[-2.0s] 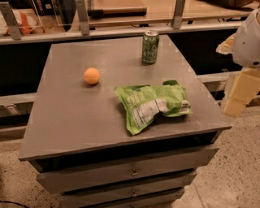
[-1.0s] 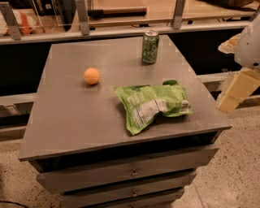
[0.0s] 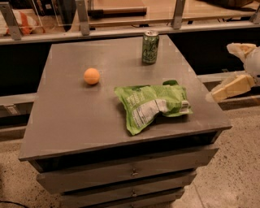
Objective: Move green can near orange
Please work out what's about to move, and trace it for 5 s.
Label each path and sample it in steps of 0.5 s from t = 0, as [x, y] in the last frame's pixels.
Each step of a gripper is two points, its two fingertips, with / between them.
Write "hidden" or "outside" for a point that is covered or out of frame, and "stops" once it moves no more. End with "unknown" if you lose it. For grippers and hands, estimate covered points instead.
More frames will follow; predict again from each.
robot gripper: [207, 99]/[227, 47] [200, 91]/[226, 50] [193, 85]/[221, 50] [185, 81]/[213, 48] [177, 77]/[205, 46] [168, 72]/[195, 43] [161, 68]/[186, 42] [154, 64]/[178, 41] [147, 63]/[171, 40] [140, 62]/[163, 40] [137, 60]/[155, 42]

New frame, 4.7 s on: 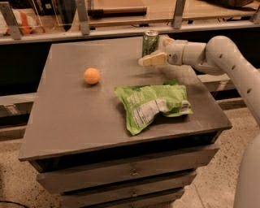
green soda can: [150, 47] [147, 48] [145, 48] [145, 48] [141, 53] [135, 59] [128, 60] [122, 59] [118, 62] [114, 65] [111, 66]
robot gripper: [139, 62]/[161, 39] [137, 58]/[152, 43] [136, 56]/[147, 44] [138, 57]/[148, 43] [135, 63]/[145, 47] [129, 69]/[138, 50] [122, 71]/[131, 51] [116, 71]/[125, 51] [111, 73]/[120, 54] [107, 74]/[116, 56] [105, 75]/[114, 57]

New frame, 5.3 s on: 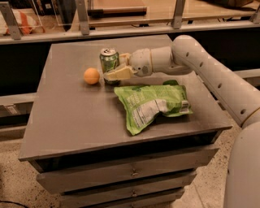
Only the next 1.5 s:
robot gripper: [104, 76]/[113, 58] [105, 79]/[114, 55] [111, 86]/[118, 49] [121, 80]/[130, 45]

